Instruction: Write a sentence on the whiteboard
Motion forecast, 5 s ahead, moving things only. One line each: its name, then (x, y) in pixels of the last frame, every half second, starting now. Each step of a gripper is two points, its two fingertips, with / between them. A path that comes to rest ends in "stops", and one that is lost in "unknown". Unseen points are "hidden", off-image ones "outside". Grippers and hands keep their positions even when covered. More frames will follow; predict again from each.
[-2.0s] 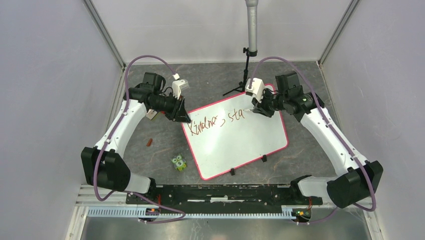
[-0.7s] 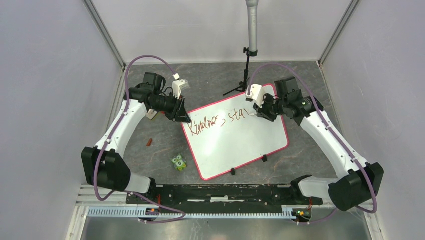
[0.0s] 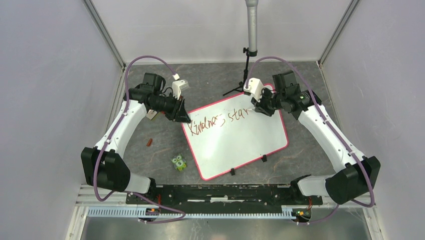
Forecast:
white marker pen: (257, 109) (258, 107) (259, 107) (259, 106) (261, 105) (261, 103) (260, 103) (260, 105) (261, 110) (263, 108) (265, 105)
robot's right gripper: (256, 109)/(256, 107) (257, 107)/(258, 106) (258, 106)/(259, 105) (261, 106)/(261, 104) (261, 104)/(261, 102) (260, 102)/(261, 101) (260, 102)/(260, 101) (259, 103)/(259, 101) (261, 112)/(261, 110) (263, 108)/(264, 107) (265, 105)/(265, 103)

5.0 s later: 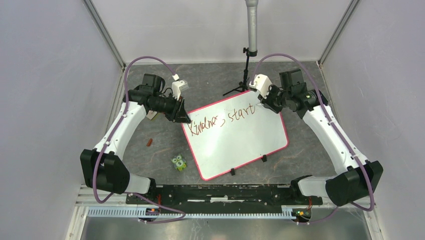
white marker pen: (265, 105) (266, 104) (265, 107) (265, 111) (259, 118) (244, 130) (229, 142) (216, 152) (213, 151) (213, 151) (215, 155)
robot's right gripper: (265, 105)/(265, 103) (265, 104)/(266, 102) (265, 106)/(265, 105) (268, 108)/(268, 107) (261, 114)/(262, 112) (249, 116)/(249, 114) (227, 138)/(227, 136) (215, 152)/(215, 150) (216, 148)/(216, 146) (216, 148)/(216, 146) (219, 152)/(219, 151)

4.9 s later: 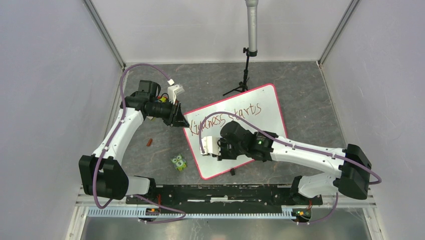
white marker pen: (215, 156) (215, 153) (216, 152) (218, 150) (219, 149) (220, 148) (222, 146) (223, 149) (224, 150) (220, 144) (222, 144)
robot's right gripper: (219, 153)/(219, 151) (219, 148)/(219, 147) (221, 149)/(221, 147) (223, 150)/(223, 149) (224, 146)/(225, 145) (225, 146)/(225, 144) (227, 144)/(227, 142) (228, 146)/(228, 144) (230, 146)/(229, 144) (225, 142)/(225, 140) (226, 143)/(226, 142)

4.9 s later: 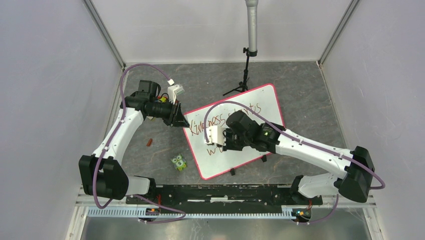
white marker pen: (220, 146) (230, 137) (231, 140) (228, 141) (227, 140) (227, 138) (229, 144) (230, 142) (231, 138) stops
robot's right gripper: (225, 143)/(225, 142) (232, 137)/(232, 135) (233, 142)/(233, 140) (230, 143)/(230, 141) (233, 142)/(234, 140) (231, 138)/(231, 137) (233, 146)/(233, 144) (234, 143)/(235, 141) (235, 135)/(236, 134) (237, 143)/(238, 141) (238, 144)/(238, 142)

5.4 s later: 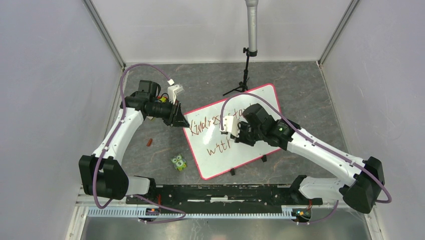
white marker pen: (233, 138) (236, 142) (239, 146) (245, 143) (250, 138) (251, 138) (252, 138) (253, 138) (252, 136) (253, 134) (253, 142)
robot's right gripper: (238, 138)/(238, 137) (241, 143)/(241, 141) (242, 148)/(242, 146) (243, 140)/(244, 139) (250, 137)/(250, 136) (249, 137)/(250, 135) (250, 135)/(250, 134) (251, 136)/(252, 135) (252, 136)/(253, 135) (253, 132)/(253, 130) (255, 142)/(256, 141)

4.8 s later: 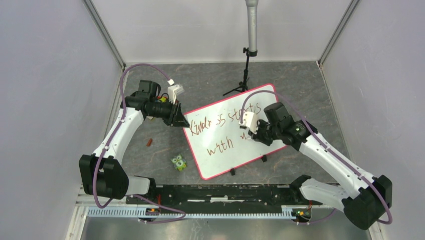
white marker pen: (254, 139) (250, 147) (252, 142) (254, 138) (256, 135) (257, 137) (257, 132) (258, 132) (260, 130) (261, 129) (262, 128)
robot's right gripper: (255, 138)/(255, 136) (251, 147)/(251, 146) (255, 136)/(255, 134) (257, 134)/(257, 132) (256, 136)/(257, 134) (259, 136)/(260, 135) (257, 132)/(257, 131) (259, 132)/(260, 131) (260, 131)/(260, 129) (262, 132)/(262, 131) (265, 135)/(265, 133)

